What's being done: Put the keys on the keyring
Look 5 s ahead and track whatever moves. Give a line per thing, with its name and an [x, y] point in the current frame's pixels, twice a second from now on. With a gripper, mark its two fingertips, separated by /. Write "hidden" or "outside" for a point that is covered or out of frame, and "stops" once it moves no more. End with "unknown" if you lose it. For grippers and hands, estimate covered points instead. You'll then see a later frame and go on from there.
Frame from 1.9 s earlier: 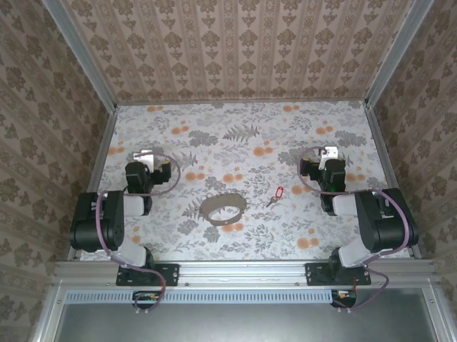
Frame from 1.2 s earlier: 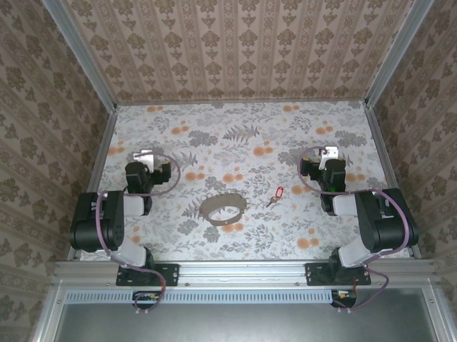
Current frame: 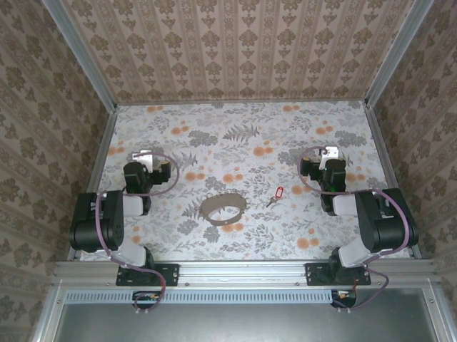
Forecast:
robot's left gripper: [140, 162]/[164, 163] [140, 162]/[164, 163] [140, 162]/[164, 163] [140, 162]/[164, 163] [140, 162]/[164, 163] [140, 162]/[164, 163] [140, 162]/[164, 163] [140, 162]/[164, 163] [140, 162]/[164, 163] [140, 154]/[165, 154] [162, 142]/[188, 143]
robot's right gripper: [307, 158]/[332, 159] [307, 158]/[332, 158] [307, 158]/[332, 158] [307, 158]/[332, 158] [307, 158]/[332, 158] [307, 158]/[332, 158] [307, 158]/[331, 158] [307, 158]/[331, 158] [307, 158]/[331, 158] [304, 152]/[330, 152] [274, 163]/[299, 159]

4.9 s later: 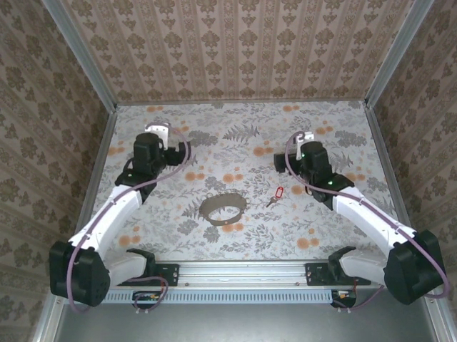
metal oval plate with keyrings: [224, 208] [224, 208] [224, 208] [224, 208] [224, 208] [224, 208] [224, 208] [224, 208] [226, 209] [238, 204] [232, 204]
robot's left gripper: [158, 142]/[184, 143] [191, 172]/[213, 174] [195, 180]/[213, 181] [193, 179]/[210, 179] [187, 177]/[203, 176] [186, 177]/[202, 176] [185, 176]/[202, 175] [185, 176]/[202, 175] [185, 176]/[201, 175] [197, 173]/[207, 175] [221, 180]/[224, 184]
robot's right gripper: [280, 154]/[306, 151] [254, 200]/[271, 192] [248, 209]/[258, 204] [236, 208]/[244, 203] [236, 210]/[241, 206] [239, 210]/[244, 206] [239, 210]/[244, 207] [241, 209]/[244, 207] [244, 210]/[246, 209] [240, 199]/[240, 198] [232, 189]/[232, 188]

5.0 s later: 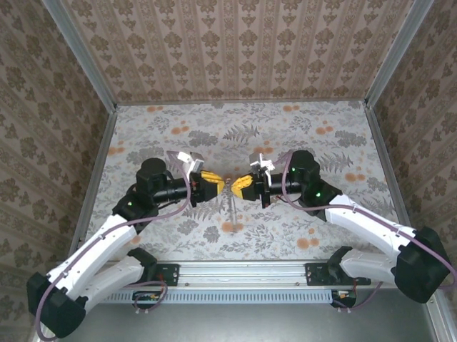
metal oval plate with keyrings: [231, 204] [241, 202] [241, 203] [241, 204] [240, 205] [236, 214] [230, 223] stops
robot's left gripper: [221, 179]/[223, 184] [225, 185]/[226, 188] [227, 192]/[228, 194] [232, 189]/[232, 189] [231, 187]/[231, 188] [183, 168]/[189, 169] [181, 170]/[187, 170] [182, 170]/[188, 170] [181, 172]/[188, 172] [181, 172]/[188, 172] [200, 175]/[206, 177]
robot's right gripper: [232, 189]/[232, 188] [231, 186]/[231, 186] [231, 184]/[231, 184] [232, 186]/[232, 185] [232, 186]/[232, 185] [231, 196]/[231, 196] [225, 201]/[225, 200] [226, 200]/[227, 200] [225, 203]/[226, 202] [225, 203]/[226, 202] [228, 206]/[229, 206]

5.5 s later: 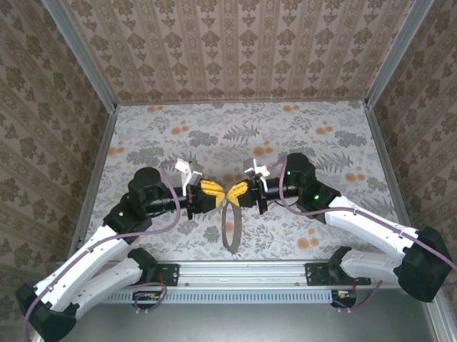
metal oval plate with keyrings: [232, 223] [232, 215] [233, 210] stops
robot's left gripper: [222, 190]/[224, 195] [228, 195]/[229, 198] [228, 197]/[228, 198] [227, 196]/[227, 199] [226, 190]/[227, 198] [227, 188]/[229, 195] [229, 192]/[229, 192] [229, 192]/[229, 192] [229, 193]/[229, 193] [232, 190]/[232, 196] [233, 192]/[234, 194]

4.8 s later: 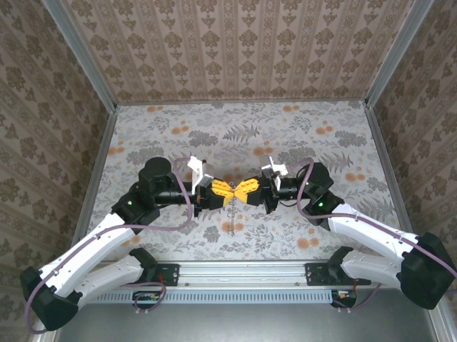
metal oval plate with keyrings: [232, 209] [235, 211] [238, 212] [236, 213] [235, 213] [238, 218] [241, 226] [241, 224] [240, 221] [242, 222] [236, 219]
robot's left gripper: [233, 192]/[233, 195] [233, 194]/[233, 194] [233, 199]/[233, 199] [231, 204]/[231, 204] [232, 200]/[232, 200] [236, 211]/[236, 211] [242, 220]/[242, 220] [239, 217]/[239, 217] [237, 211]/[237, 211] [237, 210]/[237, 210] [232, 205]/[232, 205]
robot's right gripper: [235, 193]/[235, 192] [235, 194]/[235, 193] [240, 205]/[238, 194] [246, 204]/[247, 195] [249, 195]/[251, 188] [269, 189]/[281, 188] [275, 197]/[286, 198] [274, 196]/[285, 197] [272, 192]/[282, 193] [261, 198]/[267, 190] [250, 209]/[252, 199]

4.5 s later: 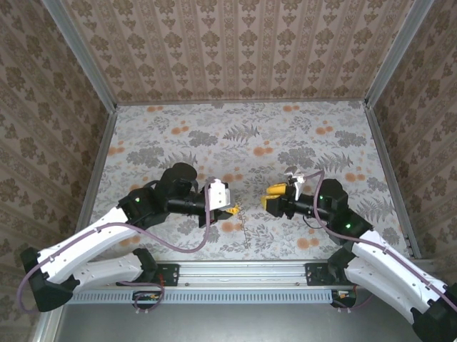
metal oval plate with keyrings: [242, 222] [236, 219] [234, 219] [234, 220] [234, 218] [235, 218] [234, 219] [237, 221] [235, 225] [227, 230] [219, 225]
robot's left gripper: [238, 210]/[238, 210] [233, 205]/[233, 205] [231, 205]/[231, 205] [231, 205]/[231, 205] [232, 202]/[232, 202] [232, 204]/[232, 204] [235, 207]/[235, 207] [236, 208]/[236, 208] [231, 208]/[231, 208] [222, 215]/[222, 215] [214, 214]/[214, 214]
robot's right gripper: [261, 198]/[267, 190] [250, 209]/[252, 199] [247, 207]/[247, 199] [241, 209]/[241, 200] [235, 208]/[235, 201] [235, 204]/[235, 204] [237, 207]/[237, 207] [238, 209]/[238, 208] [253, 207]/[259, 189] [266, 179]/[283, 174] [265, 178]/[285, 177]

